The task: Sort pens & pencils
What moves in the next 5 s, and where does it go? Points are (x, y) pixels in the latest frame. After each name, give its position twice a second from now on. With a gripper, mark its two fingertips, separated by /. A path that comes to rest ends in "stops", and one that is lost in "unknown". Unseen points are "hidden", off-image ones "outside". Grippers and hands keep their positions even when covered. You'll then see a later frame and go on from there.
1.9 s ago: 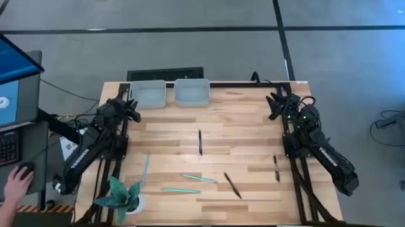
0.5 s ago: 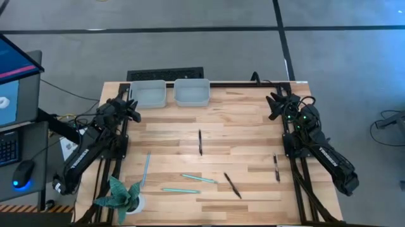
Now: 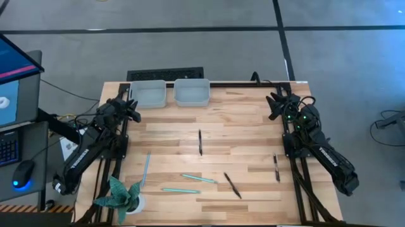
robot's left gripper: (135, 100)/(138, 102) (135, 100)/(138, 102) (135, 100)/(138, 102) (135, 100)/(138, 102) (135, 100)/(138, 102) (126, 97)/(129, 97) (126, 96)/(129, 97) (124, 96)/(127, 97) (131, 95)/(134, 96) (131, 95)/(134, 95) (137, 94)/(139, 95)

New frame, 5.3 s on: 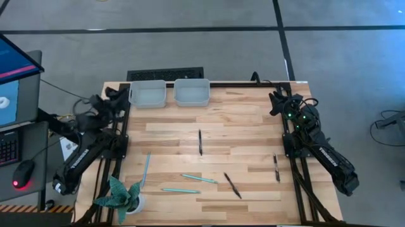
robot's left gripper: (127, 88)/(128, 91) (124, 89)/(125, 93) (135, 91)/(137, 97) (134, 82)/(137, 89) (151, 78)/(153, 86) (147, 86)/(153, 91) (143, 111)/(152, 115) (148, 128)/(157, 132) (141, 139)/(150, 142) (143, 147)/(152, 150) (143, 156)/(153, 158)

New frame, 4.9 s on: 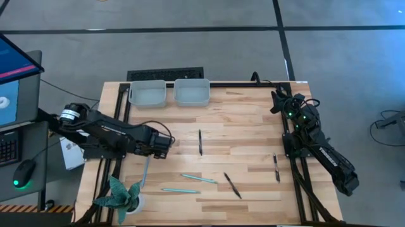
light blue pencil: (146, 170) (146, 170) (146, 170) (146, 170) (146, 170) (146, 170) (146, 170) (147, 170) (147, 170) (147, 170) (159, 152)
robot's left gripper: (145, 155)/(154, 157) (146, 157)/(155, 159) (146, 157)/(154, 158) (145, 156)/(154, 158) (145, 156)/(154, 158) (148, 157)/(153, 158) (149, 157)/(152, 157) (150, 156)/(151, 157) (150, 156)/(150, 157) (151, 156)/(151, 156) (164, 142)/(165, 142)

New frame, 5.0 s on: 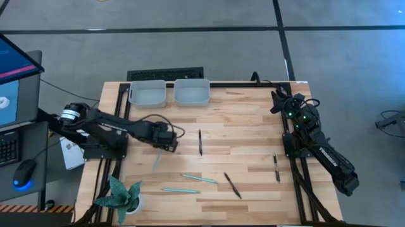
light blue pencil: (159, 154) (165, 119) (146, 97) (139, 92) (142, 92) (147, 92) (149, 92) (147, 92) stops
robot's left gripper: (164, 143)/(164, 144) (173, 109)/(173, 109) (156, 85)/(156, 85) (152, 81)/(152, 81) (154, 89)/(154, 89) (161, 86)/(161, 86) (161, 87)/(161, 87) (159, 87)/(159, 87) stops

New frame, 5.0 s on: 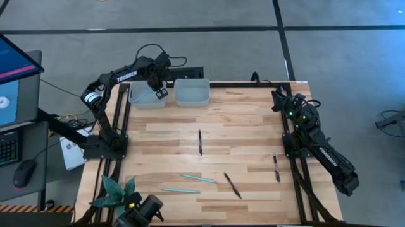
robot's left gripper: (157, 88)/(157, 88) (160, 91)/(160, 92) (159, 91)/(160, 92) (159, 91)/(160, 92) (162, 81)/(163, 82) (177, 49)/(178, 50) (159, 43)/(161, 45) (172, 86)/(173, 87) (194, 117)/(194, 118) (200, 137)/(201, 139) (198, 146)/(198, 152)

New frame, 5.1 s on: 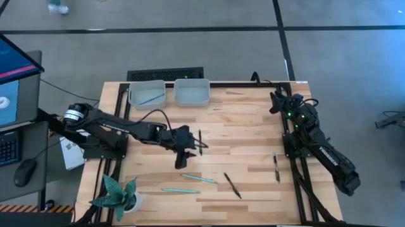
robot's left gripper: (197, 149)/(196, 155) (190, 156)/(189, 161) (191, 159)/(190, 165) (199, 174)/(198, 179) (200, 176)/(199, 182) (201, 177)/(200, 182) (202, 176)/(201, 182) (201, 177)/(201, 181) (201, 178)/(201, 179) stops

